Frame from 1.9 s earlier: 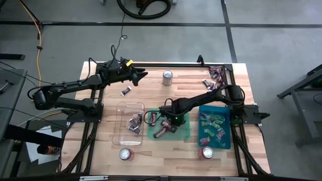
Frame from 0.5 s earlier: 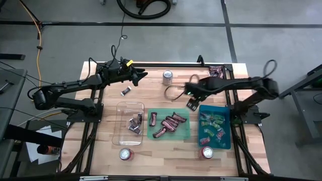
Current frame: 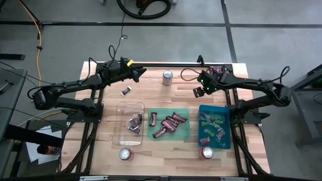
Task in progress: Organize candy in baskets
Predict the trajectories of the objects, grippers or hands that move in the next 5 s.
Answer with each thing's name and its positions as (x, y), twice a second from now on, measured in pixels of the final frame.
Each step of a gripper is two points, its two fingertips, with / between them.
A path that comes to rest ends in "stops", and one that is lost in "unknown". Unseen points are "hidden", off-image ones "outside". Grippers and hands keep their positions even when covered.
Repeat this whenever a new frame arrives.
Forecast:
small silver-brown candy bar: hidden (206, 83) hidden hidden hidden (165, 82) (157, 84) (148, 88) (139, 91) hidden hidden
robot's left gripper: (143, 68)/(146, 69) (143, 68)/(146, 69) (143, 68)/(146, 69) (144, 68)/(146, 70) (146, 71)/(148, 72) (157, 79)/(157, 84) (163, 83)/(163, 89) (163, 86)/(163, 87) (150, 84)/(150, 84) (132, 114)/(132, 114) (127, 119)/(128, 119)
robot's right gripper: (199, 93)/(205, 91) (204, 83)/(211, 82) (202, 86)/(207, 84) (201, 85)/(201, 85) (181, 76)/(181, 76) (165, 81)/(165, 81) (158, 85)/(158, 85) (158, 85)/(158, 83) (167, 77)/(168, 72) (172, 79)/(174, 74) (173, 77)/(176, 72)

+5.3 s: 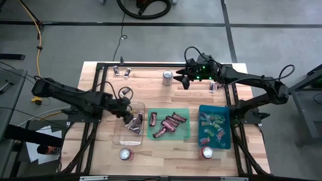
small silver-brown candy bar: (126, 91) (126, 91) (126, 91) (126, 91) (126, 90) hidden (143, 90) (136, 105) (135, 110) (135, 115) (135, 115)
robot's left gripper: (129, 117)/(132, 119) (127, 83)/(131, 87) (128, 87)/(132, 90) (126, 88)/(130, 91) (130, 86)/(130, 86) (135, 76)/(135, 76) (145, 84)/(145, 84) (132, 113)/(132, 113) (130, 113)/(131, 115) (136, 102)/(138, 106) (127, 69)/(132, 71)
robot's right gripper: (174, 77)/(176, 73) (174, 78)/(176, 74) (174, 78)/(176, 74) (174, 79)/(177, 75) (172, 55)/(174, 51) (179, 44)/(181, 40) (165, 84)/(165, 78) (165, 97)/(165, 93) (163, 96)/(164, 93) (163, 94)/(163, 91) (173, 74)/(172, 70)

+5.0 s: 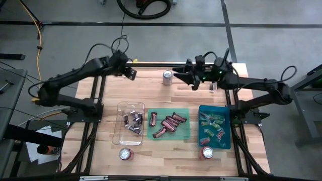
small silver-brown candy bar: hidden hidden hidden (128, 74) (131, 76) (131, 77) hidden (144, 76) (142, 86) (134, 109) (130, 119)
robot's left gripper: (127, 69)/(132, 71) (121, 75)/(127, 76) (124, 76)/(129, 77) (128, 76)/(132, 77) (128, 73)/(134, 73) (132, 77)/(133, 77) (138, 69)/(138, 69) (146, 74)/(146, 74) (139, 91)/(139, 91) (127, 118)/(127, 118) (127, 117)/(128, 118)

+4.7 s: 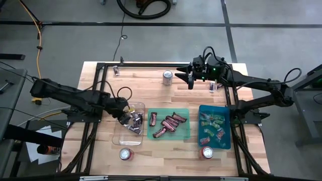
small silver-brown candy bar: (212, 86) (212, 86) (212, 86) (212, 86) (212, 86) (212, 86) hidden (187, 70) (175, 74) (162, 78) (161, 78)
robot's left gripper: (127, 119)/(127, 119) (126, 117)/(129, 119) (137, 91)/(140, 94) (132, 66)/(135, 69) (133, 68)/(137, 71) (134, 68)/(137, 71) (134, 63)/(138, 66) (136, 60)/(140, 64) (158, 73)/(159, 77) (163, 77)/(164, 82) (163, 78)/(164, 79)
robot's right gripper: (175, 74)/(177, 69) (175, 74)/(177, 69) (178, 63)/(180, 61) (201, 78)/(207, 78) (210, 85)/(215, 86) (208, 86)/(214, 87) (206, 84)/(206, 84) (187, 67)/(187, 67) (173, 74)/(173, 74) (162, 79)/(162, 79) (162, 80)/(162, 80)

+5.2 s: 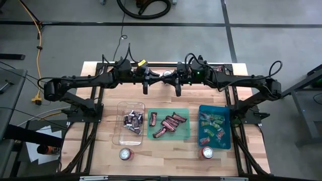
small silver-brown candy bar: (161, 78) (143, 91) (127, 113) (131, 118) (132, 120) stops
small silver-brown candy bar: hidden (220, 87) (220, 87) (220, 87) hidden hidden hidden (220, 87) hidden hidden (177, 76)
robot's left gripper: (163, 77)/(163, 77) (149, 78)/(149, 78) (131, 114)/(131, 114) (130, 120)/(130, 120) (130, 115)/(132, 119) (133, 78)/(136, 83) (134, 72)/(138, 76) (136, 70)/(141, 74) (136, 69)/(140, 73) (137, 67)/(142, 71) (154, 66)/(155, 72)
robot's right gripper: (162, 80)/(162, 79) (171, 75)/(174, 69) (174, 77)/(178, 71) (175, 78)/(179, 72) (176, 78)/(179, 72) (202, 76)/(208, 74) (215, 87)/(221, 89) (218, 86)/(223, 88) (217, 89)/(219, 89) (188, 81)/(188, 81) (177, 77)/(177, 77)

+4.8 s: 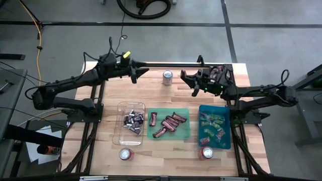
small silver-brown candy bar: (183, 74) (169, 78) (161, 81) (158, 78) (153, 73) hidden (129, 132) (133, 138) stops
robot's left gripper: (146, 65)/(149, 69) (162, 74)/(162, 81) (163, 76)/(163, 84) (162, 80)/(162, 80) (149, 73)/(149, 73) (129, 115)/(129, 115) (128, 130)/(128, 131) (126, 130)/(127, 134) (126, 74)/(131, 78) (116, 67)/(122, 67) (115, 69)/(119, 68)
robot's right gripper: (181, 76)/(181, 76) (167, 79)/(167, 79) (160, 85)/(160, 85) (161, 84)/(161, 84) (169, 79)/(171, 74) (174, 81)/(177, 76) stops

